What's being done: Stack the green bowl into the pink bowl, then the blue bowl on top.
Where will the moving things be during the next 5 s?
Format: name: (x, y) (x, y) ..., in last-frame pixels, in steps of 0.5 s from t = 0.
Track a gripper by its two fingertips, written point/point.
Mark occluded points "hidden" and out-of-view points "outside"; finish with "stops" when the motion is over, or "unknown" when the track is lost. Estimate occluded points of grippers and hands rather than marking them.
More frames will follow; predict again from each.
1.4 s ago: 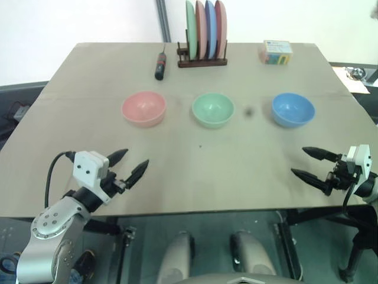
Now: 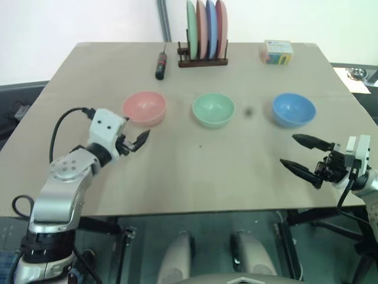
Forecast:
pink bowl: (145, 109) (145, 109) (153, 116) (186, 146) (189, 144) (192, 142) stops
green bowl: (213, 110) (213, 110) (213, 110) (213, 110) (213, 110) (213, 110) (213, 110) (212, 103) (208, 86) (193, 85) (190, 132)
left gripper: (129, 118)/(150, 130) (146, 112)/(162, 122) (163, 128)/(170, 132) (187, 158)/(191, 167) (182, 137)/(189, 155) (164, 121)/(176, 144) (121, 132)/(141, 149) (101, 136)/(125, 151) (99, 133)/(125, 148) (100, 129)/(125, 145) (107, 126)/(131, 142)
right gripper: (292, 135)/(280, 159) (285, 129)/(273, 156) (286, 128)/(272, 155) (284, 128)/(271, 154) (280, 124)/(267, 151) (270, 122)/(259, 149) (238, 117)/(234, 135) (219, 113)/(217, 126) (210, 103)/(207, 113) (195, 109)/(191, 117) (183, 127)/(189, 157)

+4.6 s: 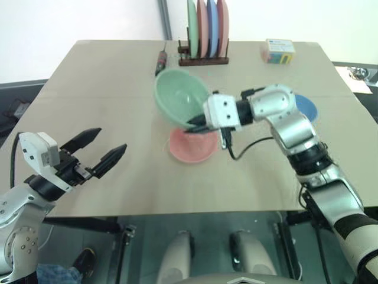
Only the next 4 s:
green bowl: (182, 98) (192, 141) stops
blue bowl: (294, 110) (294, 110) (294, 110) (296, 109) (279, 107) (226, 104) (193, 133) (194, 136) (194, 136)
left gripper: (102, 128)/(127, 144) (108, 125)/(132, 142) (139, 117)/(159, 139) (154, 110)/(171, 134) (151, 113)/(167, 137) (139, 123)/(155, 145) (125, 130)/(142, 151) (125, 140)/(142, 160) (116, 151)/(138, 169)
right gripper: (187, 122)/(183, 132) (182, 128)/(191, 163) (273, 94)/(259, 115) (290, 115)/(278, 127) (270, 119)/(262, 127) (227, 119)/(216, 131) (188, 131)/(189, 151) (233, 105)/(224, 134) (298, 140)/(289, 164)

